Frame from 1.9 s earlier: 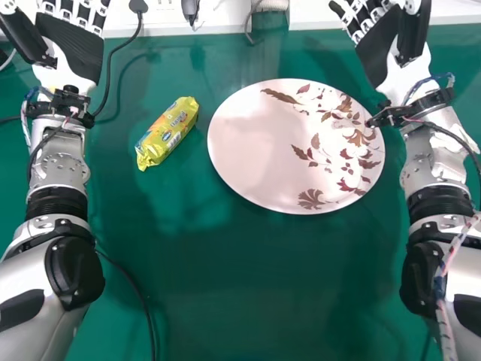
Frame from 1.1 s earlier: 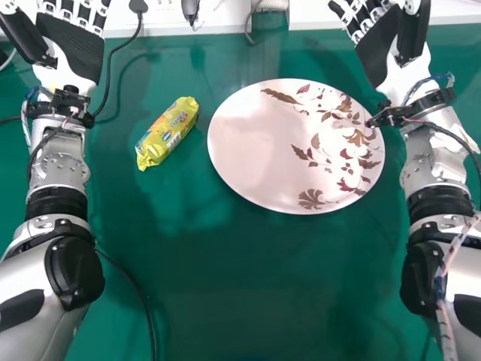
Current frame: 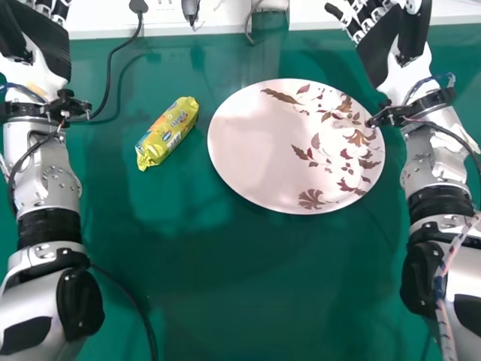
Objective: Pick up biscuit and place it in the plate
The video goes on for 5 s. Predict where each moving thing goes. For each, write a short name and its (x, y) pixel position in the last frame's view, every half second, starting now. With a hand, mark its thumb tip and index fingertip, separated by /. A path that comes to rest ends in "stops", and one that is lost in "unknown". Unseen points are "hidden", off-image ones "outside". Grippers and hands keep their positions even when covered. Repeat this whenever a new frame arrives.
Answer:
left robot hand: (0, 0)/(23, 0) (18, 0)/(39, 0) (32, 0)/(26, 0) (48, 0)/(29, 0) (72, 12)/(42, 0) (102, 32)/(61, 0) (132, 52)/(80, 0) (143, 62)/(90, 0) (155, 76)/(101, 8) (164, 99)/(121, 40) (170, 105)/(131, 55)
right robot hand: (411, 0)/(368, 0) (419, 0)/(377, 0) (425, 0)/(382, 0) (422, 0)/(380, 0) (422, 0)/(380, 0) (422, 0)/(380, 0) (422, 0)/(380, 0) (422, 0)/(380, 0) (410, 0)/(375, 0) (404, 0)/(371, 0) (402, 0)/(370, 0)

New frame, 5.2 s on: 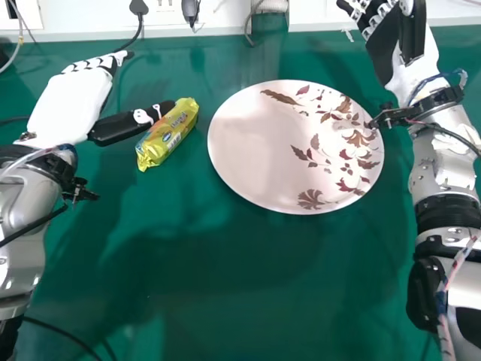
left robot hand: (172, 103)/(132, 54) (178, 112)/(139, 68) (182, 117)/(143, 74) (183, 116)/(144, 74) (185, 124)/(149, 83) (186, 129)/(151, 89) (187, 134)/(152, 95) (192, 140)/(158, 102) (193, 144)/(160, 108) (191, 146)/(160, 112) (187, 146)/(157, 111)
right robot hand: (402, 0)/(370, 0) (404, 0)/(372, 0) (402, 0)/(371, 0) (405, 0)/(373, 0) (406, 0)/(374, 0) (407, 0)/(375, 0) (407, 0)/(375, 0) (409, 0)/(377, 0) (414, 0)/(381, 0) (423, 0)/(388, 0) (433, 0)/(395, 0)

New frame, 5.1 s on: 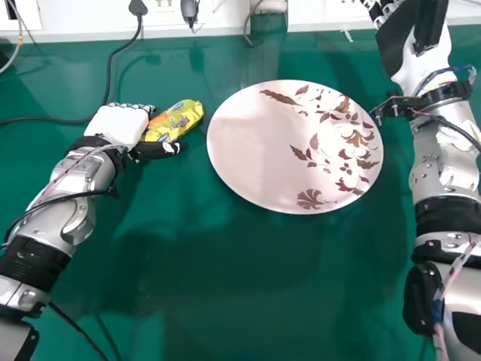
yellow biscuit packet: (166, 129) (162, 123) (156, 120) (155, 119) (154, 119) (155, 122) (158, 126) (156, 120) (153, 106) (154, 95) (161, 86)
left robot hand: (186, 146)/(156, 111) (174, 139)/(151, 109) (170, 135)/(147, 109) (169, 133)/(145, 109) (168, 132)/(144, 108) (170, 135)/(144, 112) (173, 138)/(147, 115) (170, 133)/(144, 109) (166, 121)/(140, 96) (166, 111)/(140, 85) (172, 103)/(144, 76)
right robot hand: (434, 0)/(396, 0) (446, 0)/(406, 0) (449, 0)/(410, 0) (450, 0)/(410, 0) (451, 0)/(411, 0) (449, 0)/(409, 0) (447, 0)/(408, 0) (445, 0)/(406, 0) stops

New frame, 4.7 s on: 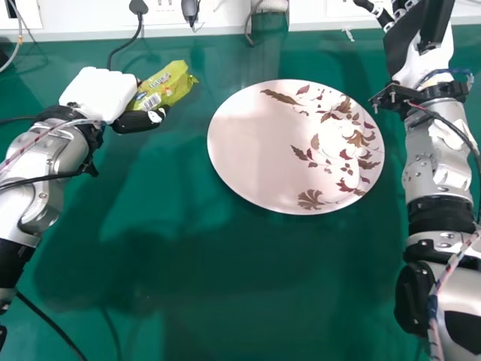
yellow biscuit packet: (155, 92) (165, 81) (175, 71) (186, 63) (200, 52) (209, 47) (228, 38) (243, 42) (259, 46) (268, 53) (275, 65)
left robot hand: (168, 108)/(141, 83) (175, 99)/(148, 71) (186, 88)/(158, 59) (196, 81)/(168, 52) (209, 72)/(180, 42) (218, 68)/(189, 38) (236, 59)/(207, 29) (251, 64)/(224, 32) (266, 65)/(240, 35) (274, 72)/(251, 41) (281, 85)/(260, 55)

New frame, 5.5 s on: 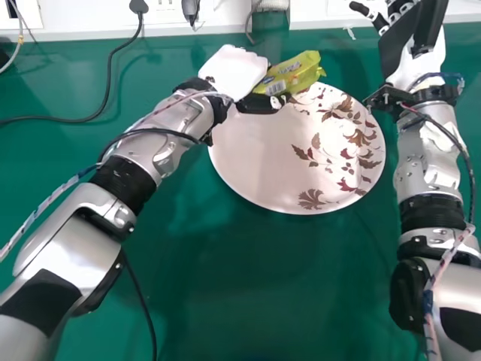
yellow biscuit packet: (283, 77) (281, 89) (280, 100) (282, 108) (283, 111) (281, 112) (280, 116) stops
left robot hand: (288, 97)/(269, 68) (288, 106)/(271, 79) (286, 115)/(272, 88) (287, 123)/(274, 96) (287, 126)/(276, 97) (286, 127)/(276, 97) (284, 140)/(278, 98) (284, 145)/(279, 98) (283, 147)/(277, 97) (282, 143)/(276, 92) (282, 139)/(276, 86)
right robot hand: (436, 0)/(398, 0) (436, 0)/(398, 0) (437, 0)/(399, 0) (439, 0)/(400, 0) (439, 0)/(401, 0) (438, 0)/(401, 0) (434, 0)/(394, 0) (422, 0)/(382, 0) (416, 0)/(375, 0) (413, 0)/(373, 0) (411, 0)/(372, 0)

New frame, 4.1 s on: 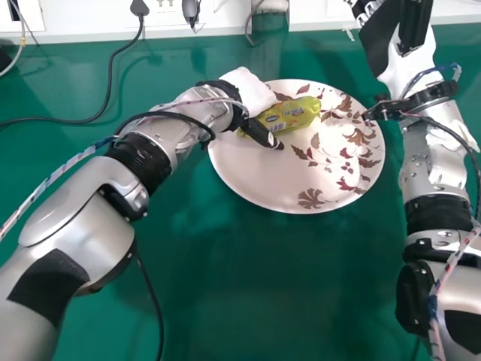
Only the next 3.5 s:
left robot hand: (283, 147)/(277, 96) (282, 143)/(276, 91) (282, 138)/(276, 85) (287, 127)/(280, 69) (287, 115)/(278, 54) (280, 101)/(268, 38) (268, 85)/(249, 19) (255, 74)/(234, 11)
right robot hand: (415, 0)/(374, 0) (413, 0)/(373, 0) (411, 0)/(371, 0) (408, 0)/(369, 0) (405, 0)/(369, 0) (404, 0)/(372, 0) (389, 0)/(369, 0) (383, 0)/(373, 0)

